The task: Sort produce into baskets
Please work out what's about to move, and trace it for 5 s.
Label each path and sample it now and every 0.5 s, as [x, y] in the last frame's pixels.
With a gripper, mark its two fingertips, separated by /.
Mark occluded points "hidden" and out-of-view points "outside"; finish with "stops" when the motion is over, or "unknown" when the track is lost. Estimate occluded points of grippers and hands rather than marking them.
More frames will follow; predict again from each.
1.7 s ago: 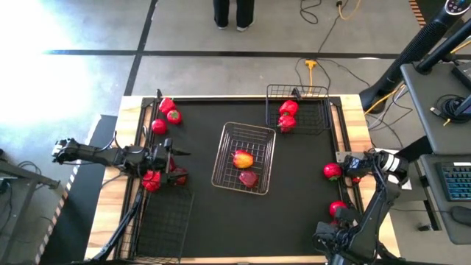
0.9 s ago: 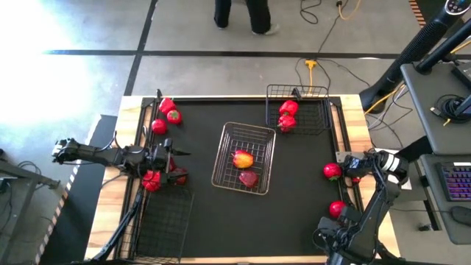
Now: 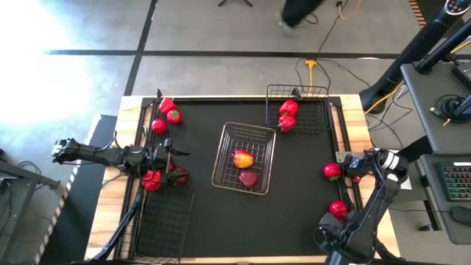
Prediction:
dark red apple: hidden hidden hidden [266, 208] [247, 165] [249, 164] [250, 164] stops
right gripper: [341, 219]/[336, 236] [338, 219]/[333, 235] [321, 222]/[317, 239] [263, 198]/[268, 216] [247, 155]/[247, 174] [249, 155]/[249, 173] [251, 155]/[250, 173] [253, 155]/[251, 177] [251, 162]/[252, 184] [271, 189]/[277, 208] [304, 209]/[307, 229]

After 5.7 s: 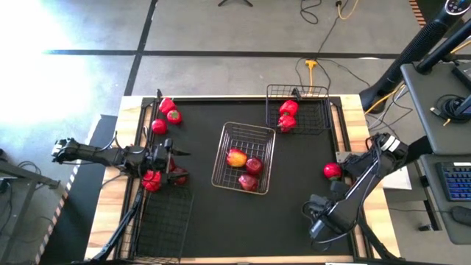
red tomato: hidden hidden hidden [311, 211] [301, 216] [285, 211] [265, 208] [252, 203] stops
right gripper: [327, 200]/[327, 220] [330, 200]/[332, 219] [327, 197]/[328, 216] [310, 203]/[310, 221] [300, 207]/[301, 225] [287, 207]/[288, 222] [270, 205]/[271, 218] [261, 204]/[263, 217] [273, 195]/[274, 209] [290, 184]/[288, 199] [309, 173]/[308, 190]

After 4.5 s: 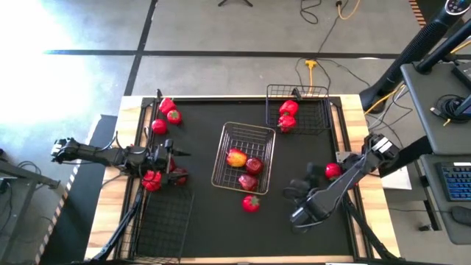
red tomato: [251, 203] [249, 204] [247, 206] [249, 203] [249, 202] [249, 202] [249, 202] [244, 204] [231, 210] [220, 209] [217, 206]
red tomato: [332, 172] [332, 172] [332, 172] [332, 172] [331, 172] [330, 172] hidden [268, 209] [250, 209] [240, 216] [242, 218]
right gripper: [290, 184]/[288, 199] [309, 173]/[308, 190] [325, 164]/[325, 182] [328, 163]/[328, 181] [329, 163]/[329, 181] [316, 172]/[316, 190] [289, 191]/[290, 210] [272, 201]/[271, 220] [254, 202]/[253, 220] [241, 207]/[242, 226] [240, 208]/[240, 230]

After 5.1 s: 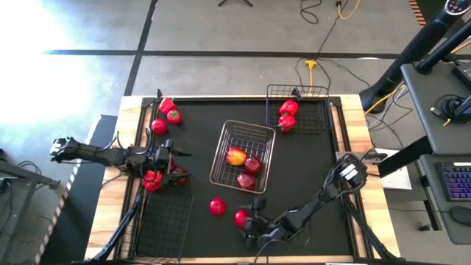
left gripper: [191, 155]/[188, 174] [188, 146]/[186, 165] [184, 135]/[184, 154] [174, 117]/[182, 134] [170, 114]/[183, 128] [176, 120]/[183, 137] [171, 113]/[177, 130] [169, 113]/[174, 129] [169, 112]/[172, 129] stops
right gripper: [240, 208]/[240, 230] [250, 206]/[253, 228] [256, 198]/[261, 220] [252, 171]/[252, 192] [249, 176]/[250, 197] [241, 201]/[246, 222] [240, 209]/[246, 229] stops

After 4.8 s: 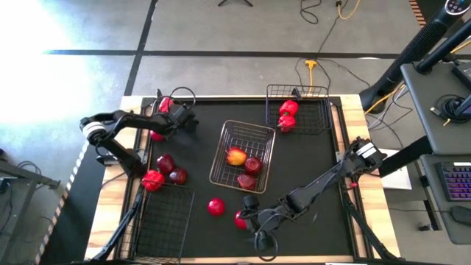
red tomato: hidden hidden [196, 141] [185, 170] [175, 200] hidden hidden hidden hidden [173, 202] [173, 202]
left gripper: [171, 110]/[171, 127] [173, 111]/[172, 127] [197, 132]/[196, 149] [189, 164]/[182, 178] [181, 196]/[168, 206] [179, 209]/[164, 217] [181, 205]/[165, 213] [182, 202]/[166, 210] [182, 200]/[165, 209] [182, 198]/[165, 208] [187, 194]/[167, 207]

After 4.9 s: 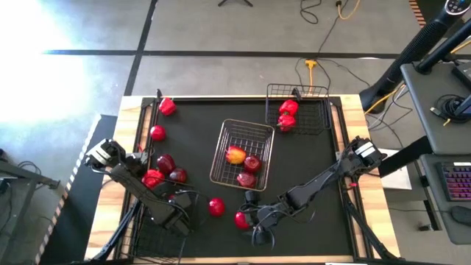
red tomato: [173, 202] hidden hidden [174, 203] [174, 203] [175, 199] [176, 191] stops
red bell pepper: [167, 106] [167, 106] hidden hidden hidden hidden [169, 107] [169, 108] hidden hidden [194, 119]
black wire basket: [160, 221] [160, 221] [160, 221] [160, 221] [161, 220] [162, 217] [163, 208] stops
left gripper: [184, 197]/[164, 209] [197, 181]/[181, 199] [192, 154]/[183, 173] [175, 120]/[176, 137] [163, 106]/[171, 121] [161, 105]/[175, 114] [163, 105]/[177, 112] [163, 105]/[177, 113] [173, 109]/[182, 121] [197, 122]/[200, 136] [217, 131]/[216, 146]

